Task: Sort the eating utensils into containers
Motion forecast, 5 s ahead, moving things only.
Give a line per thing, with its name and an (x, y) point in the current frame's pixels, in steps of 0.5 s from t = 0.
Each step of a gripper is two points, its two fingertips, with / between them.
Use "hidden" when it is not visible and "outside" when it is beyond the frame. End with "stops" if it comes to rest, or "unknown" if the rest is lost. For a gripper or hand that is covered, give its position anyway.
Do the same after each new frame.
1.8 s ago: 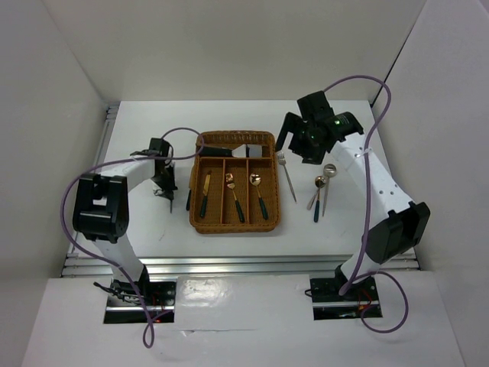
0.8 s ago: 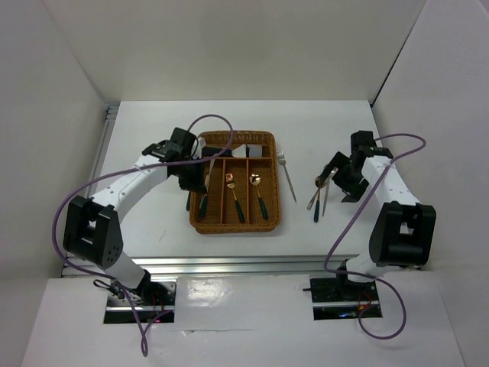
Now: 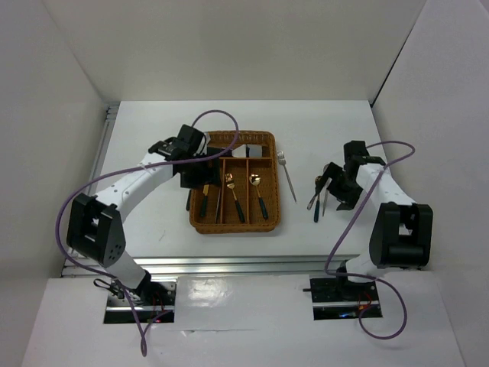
long silver fork: (287, 177) (287, 177) (292, 177) (293, 175) (244, 154) (237, 177) (236, 193) stops
robot's left gripper: (200, 187)/(221, 185) (187, 173)/(211, 169) (175, 173)/(198, 168) (171, 175)/(195, 170) (155, 185)/(176, 175) (146, 190)/(167, 179) (154, 195)/(175, 186) (166, 204)/(186, 200) (173, 202)/(191, 200) (183, 196)/(183, 196) (181, 190)/(181, 190)
robot's right gripper: (316, 195)/(336, 208) (289, 189)/(307, 192) (291, 185)/(298, 186) (294, 186)/(294, 186) (246, 156)/(246, 156) (235, 195)/(235, 195) (221, 197)/(245, 197) (246, 155)/(271, 162) (302, 176)/(324, 188) (306, 173)/(328, 185) (313, 176)/(335, 190)

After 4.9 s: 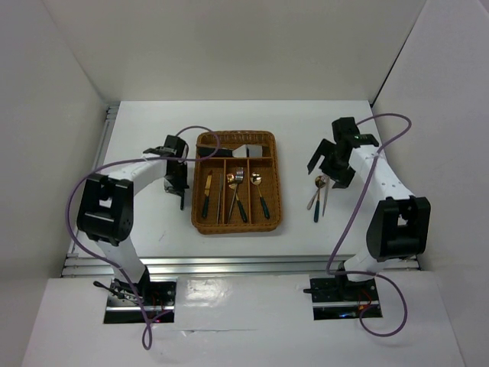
gold knife with dark green handle: (183, 187) (186, 187) (187, 187) (182, 186) (177, 185) (173, 185) (173, 185) (173, 185) (170, 184) (181, 164) (203, 179)
robot's left gripper: (182, 194)/(182, 194) (182, 174)/(185, 174) (174, 201)/(187, 200) (180, 201)/(181, 201) (178, 192)/(178, 192) (174, 179)/(185, 179) (162, 193)/(179, 191) (159, 203)/(172, 202) (167, 201)/(167, 201) (176, 180)/(176, 180) (204, 199)/(204, 199)
robot's right gripper: (311, 173)/(333, 186) (317, 187)/(338, 201) (318, 185)/(339, 199) (319, 185)/(340, 199) (319, 180)/(341, 194) (319, 179)/(341, 193) (317, 180)/(339, 194) (314, 181)/(335, 194) (314, 178)/(335, 191) (315, 176)/(336, 189) (325, 179)/(345, 193)

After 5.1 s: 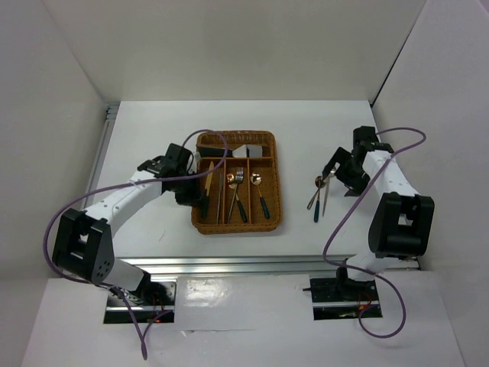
gold knife with dark green handle: (208, 186) (213, 197) (216, 199) stops
gold spoon with dark green handle: (318, 199) (318, 199) (318, 199) (318, 199) (317, 198) (309, 166) (278, 150) hidden (254, 197) stops
small silver fork: (317, 192) (317, 192) (317, 192) (317, 192) (317, 191) (301, 189) (293, 190) stops
silver round-bowled spoon: (327, 189) (327, 189) (327, 189) hidden (346, 196) hidden (358, 197) stops
robot's left gripper: (203, 205)/(203, 205) (203, 211)/(214, 210) (198, 176)/(221, 175) (189, 178)/(212, 177) (187, 180)/(210, 179) (186, 180)/(210, 179) (179, 177)/(201, 174) (165, 175)/(187, 171) (166, 176)/(187, 171) (169, 176)/(190, 171) (171, 178)/(191, 173)
robot's right gripper: (324, 180)/(345, 194) (321, 188)/(341, 203) (305, 196)/(323, 205) (309, 212)/(322, 219) (315, 216)/(316, 217) (306, 196)/(310, 198) (268, 181)/(272, 182) (262, 211)/(265, 211) (260, 181)/(285, 183) (290, 186)/(309, 190) (293, 198)/(304, 200)

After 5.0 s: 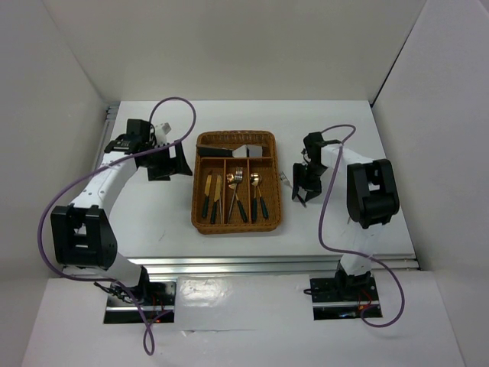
small silver fork: (293, 190) (297, 186) (247, 155) (238, 193) (235, 200) stops
silver round-bowled spoon: (358, 197) (358, 197) hidden (358, 197) hidden (358, 197) (358, 197) (334, 178) (307, 156) (270, 180) (266, 194)
robot's left gripper: (171, 178)/(191, 173) (171, 179)/(191, 174) (168, 178)/(188, 173) (162, 176)/(183, 170) (163, 176)/(183, 170) (168, 177)/(187, 171) (171, 173)/(189, 166) stops
robot's right gripper: (293, 198)/(305, 200) (301, 198)/(301, 198) (252, 161)/(253, 161) (238, 207)/(239, 206) (240, 165)/(264, 170) (336, 175)/(353, 190) (348, 203)/(359, 213) (350, 214)/(350, 214) (316, 182)/(316, 182) (265, 188)/(265, 188) (265, 211)/(272, 211)

